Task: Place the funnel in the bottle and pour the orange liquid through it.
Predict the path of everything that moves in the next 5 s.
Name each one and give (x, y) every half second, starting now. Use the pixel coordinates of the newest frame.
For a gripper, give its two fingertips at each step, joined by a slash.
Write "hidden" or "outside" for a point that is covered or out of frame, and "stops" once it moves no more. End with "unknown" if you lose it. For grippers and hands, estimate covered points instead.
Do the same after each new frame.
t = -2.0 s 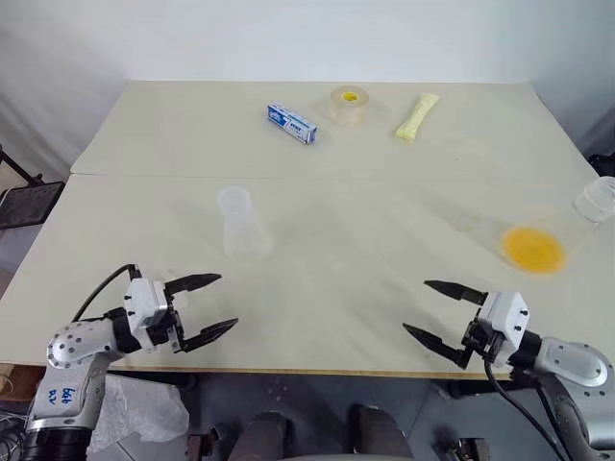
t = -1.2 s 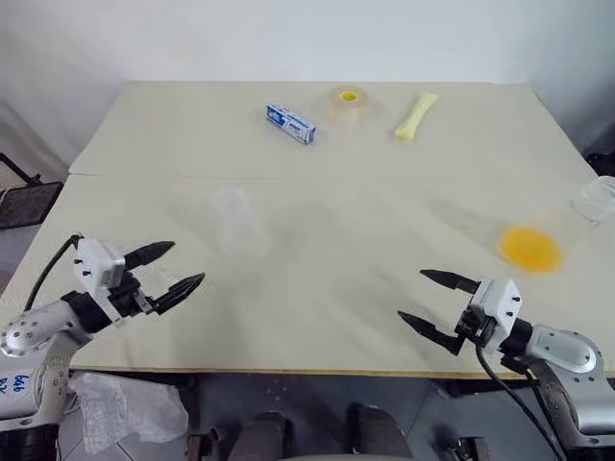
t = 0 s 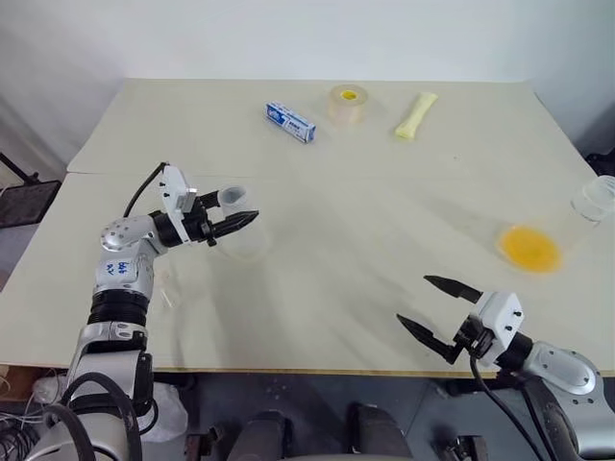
translucent conical flask: (242, 226) (279, 204) (359, 235) (359, 235) (356, 233) (352, 230) (351, 229) (350, 229) (349, 229) stops
clear funnel: (165, 288) (152, 284) (135, 279) (134, 278) (137, 282) (141, 285) (141, 285) (139, 285) (139, 286) (137, 287) (133, 291)
left gripper: (241, 193)/(259, 212) (288, 172)/(304, 198) (376, 202)/(387, 231) (378, 202)/(389, 244) (372, 200)/(384, 242) (365, 197)/(377, 237) (345, 193)/(358, 232) (274, 199)/(294, 233) (163, 244)/(196, 270) (108, 287)/(148, 305) (121, 286)/(157, 301)
right gripper: (423, 277)/(396, 314) (428, 270)/(400, 308) (430, 265)/(403, 307) (433, 267)/(403, 307) (432, 263)/(403, 305) (433, 265)/(403, 306) (433, 266)/(403, 308) (425, 262)/(399, 305) (405, 264)/(390, 310) (389, 266)/(382, 312) (385, 267)/(377, 313)

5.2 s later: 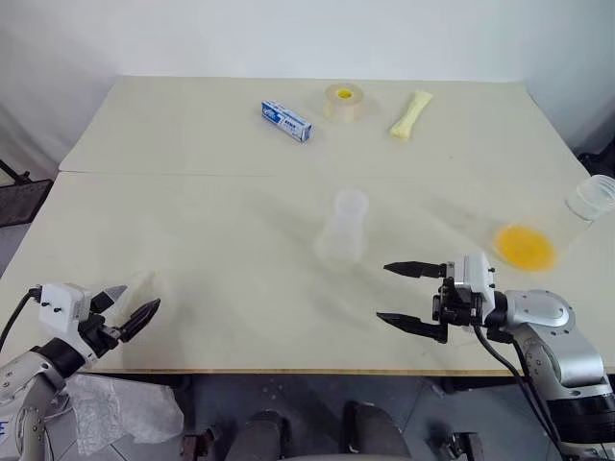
clear funnel: (131, 292) (163, 250) (205, 196) (288, 165) (337, 173) (350, 184) (355, 191) (359, 193) stops
large clear plastic bottle: (554, 226) (556, 226) (557, 226) (563, 228) stops
left gripper: (127, 286)/(160, 299) (165, 246)/(179, 252) (208, 194)/(210, 197) (286, 163)/(289, 168) (333, 169)/(336, 175) (345, 181)/(346, 187) (348, 193)/(347, 200) (360, 182)/(343, 215) (359, 179)/(335, 225) (317, 196)/(306, 238) (275, 212)/(277, 251)
right gripper: (383, 267)/(376, 313) (395, 256)/(383, 302) (406, 244)/(389, 289) (424, 240)/(399, 285) (433, 239)/(402, 284) (439, 237)/(405, 280) (443, 236)/(407, 279) (445, 236)/(409, 278) (459, 239)/(419, 278) (519, 259)/(465, 282) (579, 280)/(510, 285)

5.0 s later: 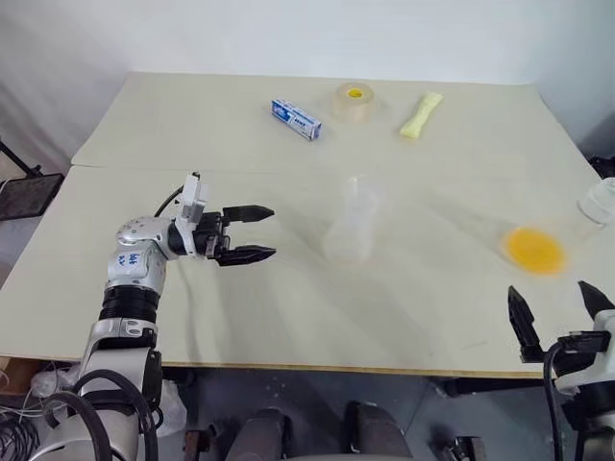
large clear plastic bottle: (564, 229) (562, 226) (562, 225) (563, 223) (568, 220) (548, 203) (484, 167) (446, 140) (436, 125) (438, 118) (439, 110)
left gripper: (275, 212)/(277, 251) (288, 217)/(289, 261) (290, 219)/(292, 266) (290, 218)/(293, 266) (290, 217)/(293, 265) (287, 212)/(290, 259) (281, 198)/(285, 241) (281, 196)/(286, 237) stops
right gripper: (579, 280)/(510, 285) (610, 254)/(553, 254) (613, 222)/(575, 220) (613, 197)/(574, 197) (613, 181)/(570, 185) (591, 162)/(542, 168) (517, 121)/(461, 139) (422, 111)/(402, 148) (387, 114)/(384, 157) (379, 121)/(381, 162) (374, 121)/(379, 162)

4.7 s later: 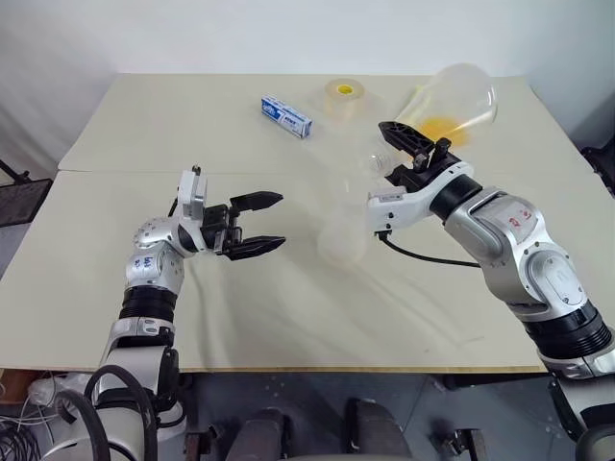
large clear plastic bottle: (439, 116) (439, 106) (445, 100) (451, 100) (448, 101) (445, 103) (442, 101) (439, 104) (435, 115) (472, 160) (496, 203)
left gripper: (283, 196)/(286, 238) (284, 194)/(287, 235) (285, 192)/(288, 233) (286, 190)/(288, 231) (287, 190)/(289, 231) (287, 190)/(290, 231) (287, 190)/(290, 231) (288, 190)/(291, 231) (290, 190)/(294, 230) (289, 192)/(296, 229) (286, 193)/(297, 226)
right gripper: (378, 124)/(381, 164) (372, 120)/(377, 161) (378, 116)/(383, 158) (384, 118)/(389, 159) (381, 121)/(387, 162) (378, 124)/(384, 165) (373, 126)/(381, 166) (372, 125)/(379, 166) (376, 125)/(378, 167) (477, 141)/(446, 161) (553, 161)/(497, 166)

